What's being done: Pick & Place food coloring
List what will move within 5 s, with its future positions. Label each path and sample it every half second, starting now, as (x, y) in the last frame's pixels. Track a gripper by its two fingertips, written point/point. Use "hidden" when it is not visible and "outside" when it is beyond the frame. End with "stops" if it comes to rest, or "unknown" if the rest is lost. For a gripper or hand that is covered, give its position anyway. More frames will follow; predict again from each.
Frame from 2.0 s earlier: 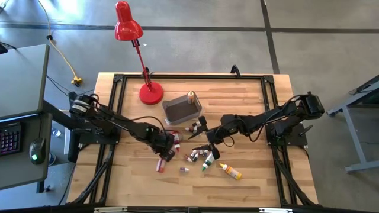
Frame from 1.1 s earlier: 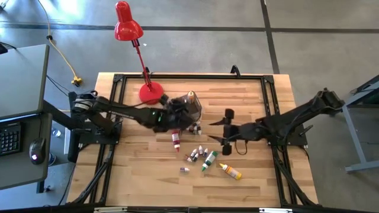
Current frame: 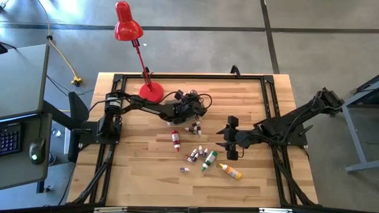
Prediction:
robot's left gripper: (195, 94)/(199, 96) (197, 95)/(202, 98) (200, 93)/(205, 98) (205, 96)/(209, 101) (191, 108)/(192, 115) (181, 150)/(177, 156) (180, 148)/(174, 151) (180, 143)/(174, 146) (180, 138)/(175, 141) stops

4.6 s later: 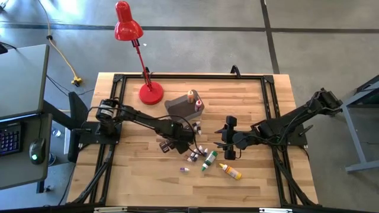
red food coloring bottle: hidden hidden hidden hidden hidden (177, 105) (184, 99) (189, 100) (193, 100) stops
robot's left gripper: (183, 140)/(178, 144) (182, 139)/(177, 143) (183, 138)/(181, 141) (188, 126)/(186, 131) (172, 104)/(172, 110) (183, 99)/(185, 104) (189, 95)/(191, 98) (197, 94)/(199, 98) (195, 94)/(197, 97) (197, 96)/(199, 98) (197, 93)/(201, 97)

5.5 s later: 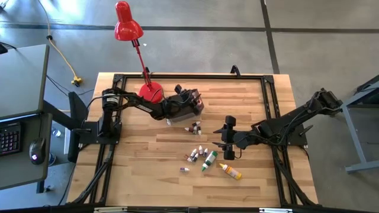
robot's left gripper: (197, 89)/(201, 93) (194, 91)/(197, 95) (188, 102)/(188, 102) (192, 101)/(192, 101) (192, 99)/(192, 99) (192, 97)/(192, 97) (191, 94)/(191, 94) (191, 91)/(191, 91) stops

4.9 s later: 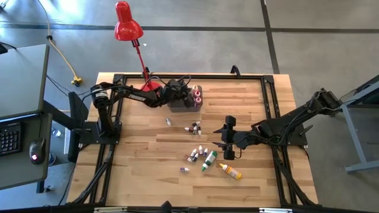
robot's left gripper: (191, 89)/(191, 89) (191, 89)/(191, 89) (194, 89)/(194, 89) (192, 91)/(192, 91) (194, 93)/(194, 93) (193, 92)/(193, 92) (189, 90)/(189, 90) (181, 101)/(181, 101) (166, 134)/(166, 134) (156, 144)/(156, 144) (158, 143)/(158, 143)
robot's right gripper: (213, 142)/(213, 133) (213, 142)/(213, 133) (213, 142)/(213, 133) (213, 142)/(213, 133) (213, 142)/(213, 133) (213, 142)/(213, 133) (213, 142)/(213, 133) (214, 140)/(215, 131) (216, 146)/(215, 137) (208, 172)/(203, 165) (207, 168)/(202, 161)

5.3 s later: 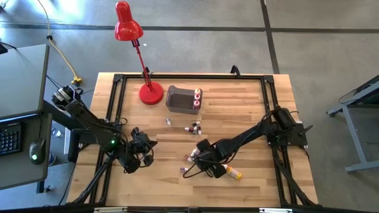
green food coloring bottle: hidden hidden hidden (195, 138) (197, 132) (192, 129) (190, 128) (190, 128) (189, 127) (187, 119) (184, 103)
robot's left gripper: (158, 143)/(158, 143) (158, 144)/(158, 144) (158, 144)/(158, 144) (162, 136)/(163, 138) (184, 127)/(185, 134) (191, 124)/(192, 131) (193, 123)/(194, 131) (194, 122)/(195, 129) (194, 123)/(195, 128) (192, 116)/(193, 120) (182, 92)/(185, 95)
robot's right gripper: (208, 164)/(204, 158) (205, 163)/(202, 158) (189, 157)/(186, 151) (195, 139)/(195, 132) (197, 138)/(196, 132) (190, 133)/(191, 127) (189, 133)/(189, 127) (189, 133)/(190, 127) (189, 133)/(190, 125) (191, 128)/(194, 119) (208, 120)/(214, 112)

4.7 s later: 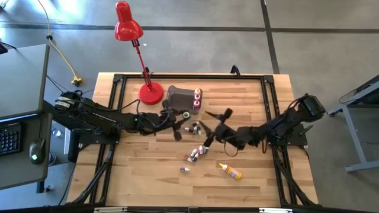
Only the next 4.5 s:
green food coloring bottle: (185, 115) (185, 96) (187, 93) (189, 93) stops
robot's left gripper: (189, 110)/(191, 115) (186, 89)/(189, 91) (190, 90)/(193, 92) (193, 89)/(196, 92) (193, 87)/(196, 90) (192, 87)/(196, 90) (192, 86)/(197, 91) (190, 85)/(195, 90) (186, 98)/(187, 99) (188, 96)/(188, 96)
robot's right gripper: (199, 121)/(205, 113) (207, 122)/(214, 114) (208, 120)/(214, 112) stops

